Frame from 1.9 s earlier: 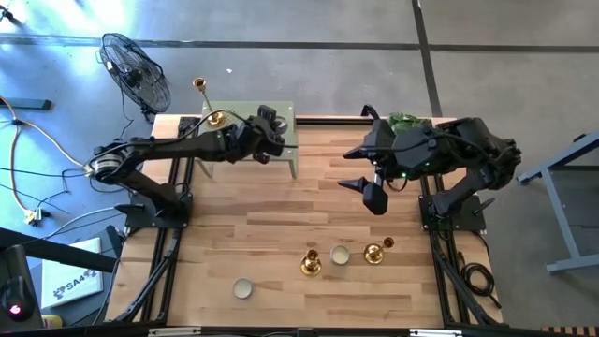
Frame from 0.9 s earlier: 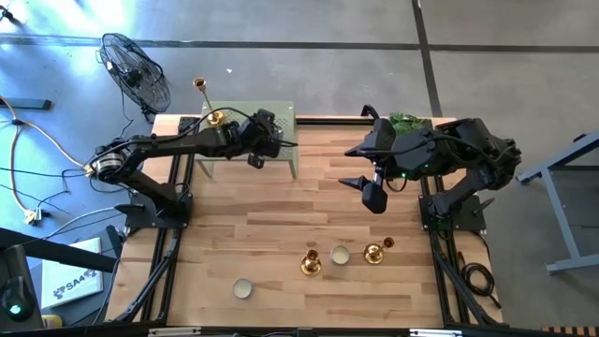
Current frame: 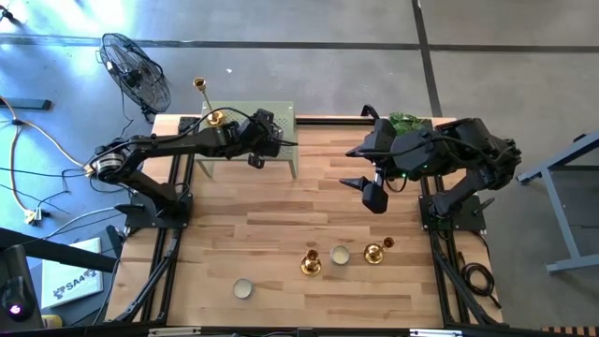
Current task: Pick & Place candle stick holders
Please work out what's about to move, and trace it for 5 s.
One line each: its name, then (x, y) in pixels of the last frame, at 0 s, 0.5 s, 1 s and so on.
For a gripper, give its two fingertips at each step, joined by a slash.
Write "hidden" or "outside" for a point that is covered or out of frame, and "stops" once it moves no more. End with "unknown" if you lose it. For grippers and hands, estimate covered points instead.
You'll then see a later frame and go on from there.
robot's left gripper: (276, 132)/(274, 140) (274, 132)/(272, 140) (272, 135)/(270, 144) stops

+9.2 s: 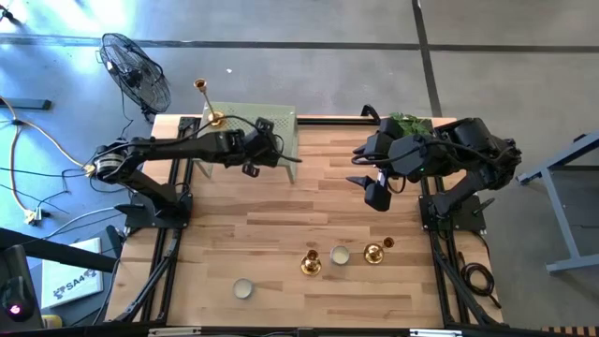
robot's left gripper: (271, 139)/(268, 147) (269, 138)/(266, 146) (267, 136)/(263, 150) (264, 135)/(260, 152) (262, 133)/(256, 149) (258, 129)/(253, 147) (246, 128)/(241, 145) (265, 155)/(259, 173) (275, 186)/(269, 204) (270, 177)/(266, 197) (260, 201)/(246, 220)
robot's right gripper: (348, 178)/(354, 154) (348, 179)/(354, 155) (349, 179)/(355, 155) (349, 179)/(355, 155) (349, 179)/(355, 155) (349, 179)/(355, 155) (350, 180)/(355, 155) (350, 183)/(354, 158) (348, 184)/(350, 158) (342, 178)/(345, 151) (377, 173)/(379, 147)

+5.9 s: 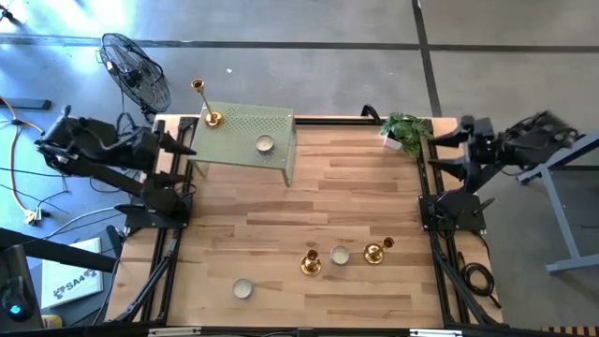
robot's left gripper: (198, 155)/(195, 179) (215, 182)/(209, 203) (226, 183)/(222, 203) (226, 183)/(222, 203) (227, 183)/(224, 203) (227, 173)/(226, 193) stops
robot's right gripper: (428, 162)/(427, 144) (406, 200)/(401, 183) (402, 212)/(397, 198) (396, 214)/(392, 199) (389, 215)/(387, 201) (386, 224)/(381, 207) (395, 203)/(394, 185) (404, 235)/(412, 221) (390, 238)/(402, 226) (385, 245)/(396, 235) (384, 248)/(395, 237)

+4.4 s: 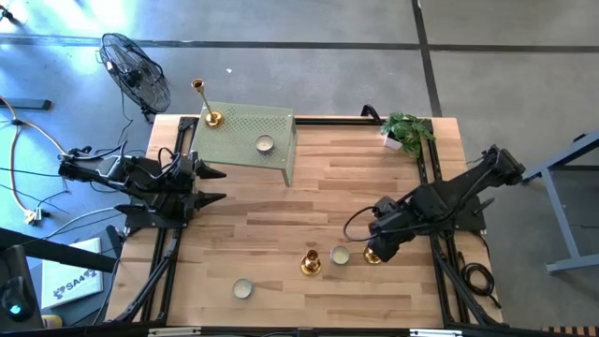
tall brass candlestick holder: (378, 250) (378, 250) (378, 250) (378, 250) (377, 248) (365, 226) (329, 200) (302, 193) (295, 192) (294, 189) (294, 187)
robot's left gripper: (227, 177)/(227, 196) (227, 177)/(227, 196) (227, 177)/(227, 196) (228, 178)/(226, 197) (228, 178)/(226, 198) (244, 177)/(243, 200) (261, 162)/(265, 186) (293, 183)/(293, 208) (307, 185)/(307, 205) (306, 173)/(308, 192) (304, 184)/(304, 186)
robot's right gripper: (386, 245)/(398, 234) (384, 246)/(395, 235) (383, 252)/(393, 241) (384, 251)/(393, 240) (385, 248)/(390, 242) (381, 229)/(386, 223) (351, 203)/(355, 195) (329, 196)/(331, 187) (319, 195)/(322, 186) stops

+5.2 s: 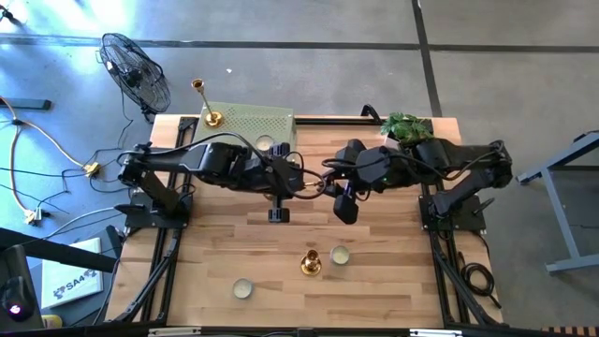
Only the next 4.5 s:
tall brass candlestick holder: (294, 187) (293, 189) (293, 189) (287, 183) (255, 161) (226, 150) (197, 139) (182, 135) (188, 140) (193, 142)
robot's left gripper: (304, 184)/(304, 185) (302, 186)/(302, 187) (302, 187)/(302, 188) (301, 185)/(301, 186) (253, 146)/(253, 147) (208, 132)/(208, 133) (186, 124)/(187, 125) (182, 127)/(183, 127) (191, 132)/(191, 133) (203, 141)/(203, 141)
robot's right gripper: (318, 191)/(321, 180) (318, 198)/(319, 182) (319, 203)/(320, 183) (330, 199)/(329, 177) (366, 204)/(363, 179) (378, 203)/(379, 177) (375, 204)/(377, 178) (371, 206)/(373, 179) (362, 203)/(364, 177) (353, 205)/(354, 178)

